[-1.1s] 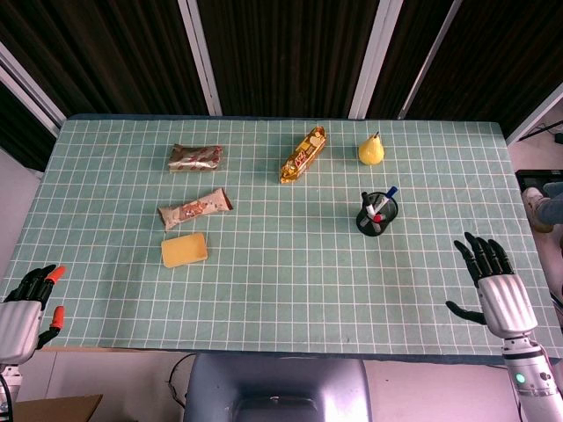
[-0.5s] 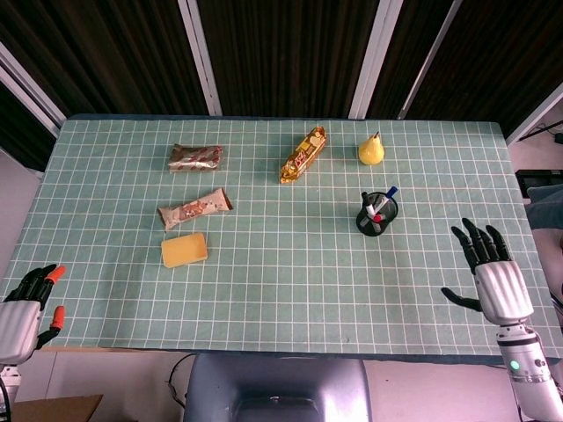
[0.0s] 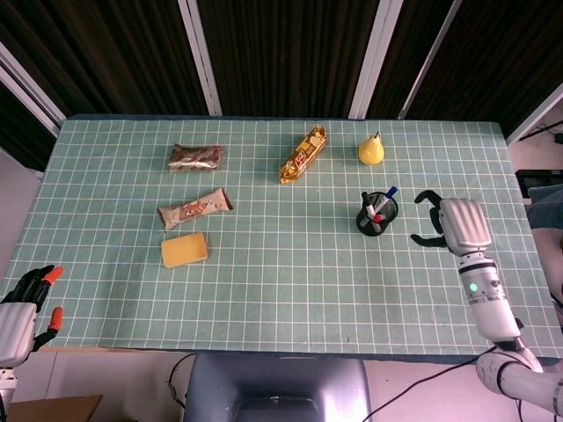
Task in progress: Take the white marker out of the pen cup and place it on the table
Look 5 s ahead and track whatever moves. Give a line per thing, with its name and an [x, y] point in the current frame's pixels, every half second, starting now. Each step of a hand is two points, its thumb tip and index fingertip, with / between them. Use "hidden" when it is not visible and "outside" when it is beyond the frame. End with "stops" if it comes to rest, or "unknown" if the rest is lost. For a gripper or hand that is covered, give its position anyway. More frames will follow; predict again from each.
white marker with black cap: [371, 212] [371, 212] [371, 212] [370, 212] [369, 209] [369, 207] [364, 206] [354, 227] [351, 235] [344, 244] [342, 246]
left robot hand: [58, 309]/[62, 268] [59, 309]/[62, 269] [60, 310]/[64, 270] [59, 310]/[62, 271] [59, 310]/[62, 271] [59, 309]/[63, 270] [60, 309]/[64, 270] [61, 312]/[67, 277] [64, 316]/[72, 288] stops
right robot hand: [412, 236]/[416, 201] [379, 207]/[382, 186] [358, 205]/[362, 190] [354, 205]/[357, 193] [355, 201]/[357, 197] [358, 201]/[357, 198] [349, 204]/[345, 200] [339, 224]/[334, 219] [341, 228]/[337, 223] [330, 238]/[325, 224] [331, 231]/[329, 196]

